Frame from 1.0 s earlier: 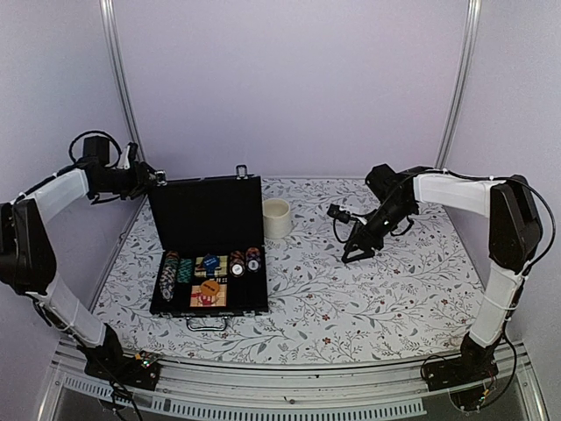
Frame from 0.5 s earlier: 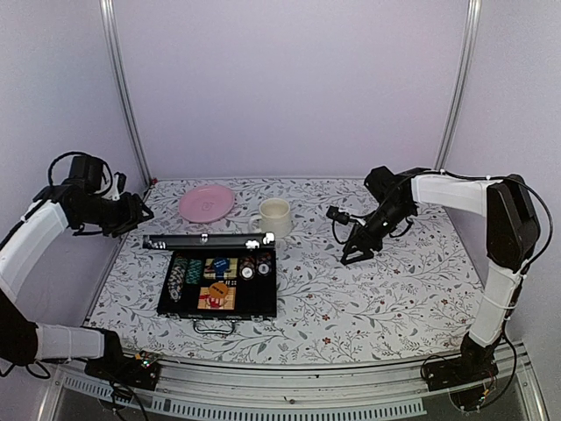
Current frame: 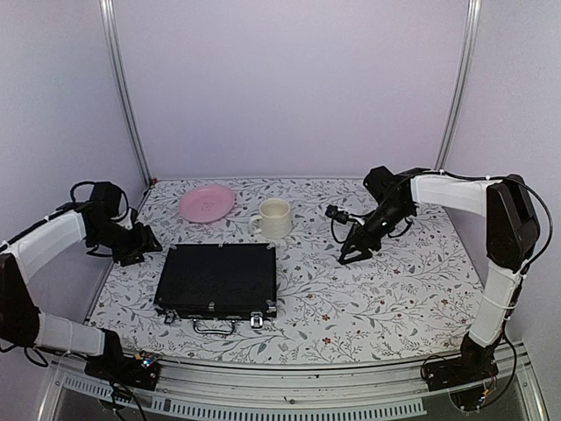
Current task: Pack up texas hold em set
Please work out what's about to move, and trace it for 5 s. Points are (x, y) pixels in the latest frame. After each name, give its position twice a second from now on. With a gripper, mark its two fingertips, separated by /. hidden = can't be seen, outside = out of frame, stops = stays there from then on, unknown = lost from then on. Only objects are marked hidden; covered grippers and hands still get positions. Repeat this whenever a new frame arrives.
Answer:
black poker case: (216, 283) (247, 285) (277, 287) (296, 280) (310, 273) stops
robot's left gripper: (145, 258)/(162, 248) (170, 278)/(186, 271) (222, 277)/(237, 274) (239, 281)/(255, 278) (251, 276)/(267, 273) (248, 261)/(267, 264) (295, 266)/(307, 269) (296, 265)/(308, 268) (296, 265)/(308, 267) (297, 263)/(309, 266) (259, 235)/(291, 252)
robot's right gripper: (340, 263)/(343, 253) (338, 265)/(340, 257) (343, 278)/(346, 269) (349, 280)/(354, 273) (349, 248)/(356, 242) (371, 243)/(381, 222) (364, 294)/(369, 268) (362, 298)/(367, 273) (363, 298)/(367, 279) (363, 294)/(372, 273) (367, 263)/(377, 239)

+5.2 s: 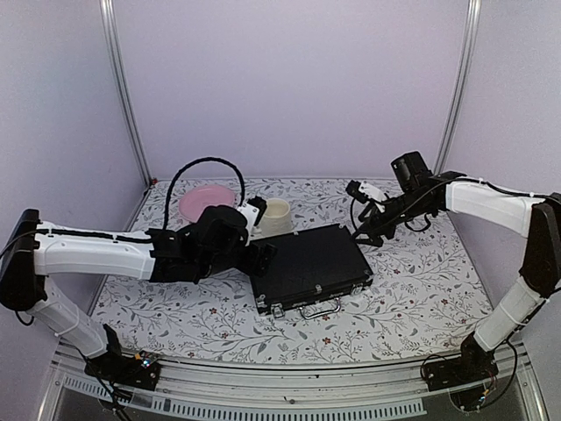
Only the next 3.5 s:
robot's left gripper: (246, 236)/(276, 251) (233, 280)/(263, 293) (242, 295)/(271, 307) (247, 300)/(274, 315) (254, 299)/(277, 316) (256, 299)/(278, 315) (238, 255)/(269, 279) (168, 176)/(201, 181)
robot's right gripper: (351, 241)/(360, 220) (349, 246)/(361, 228) (350, 255)/(362, 237) (348, 257)/(360, 240) (345, 260)/(355, 245) (346, 257)/(356, 243) (367, 220)/(383, 201) (396, 154)/(423, 146)

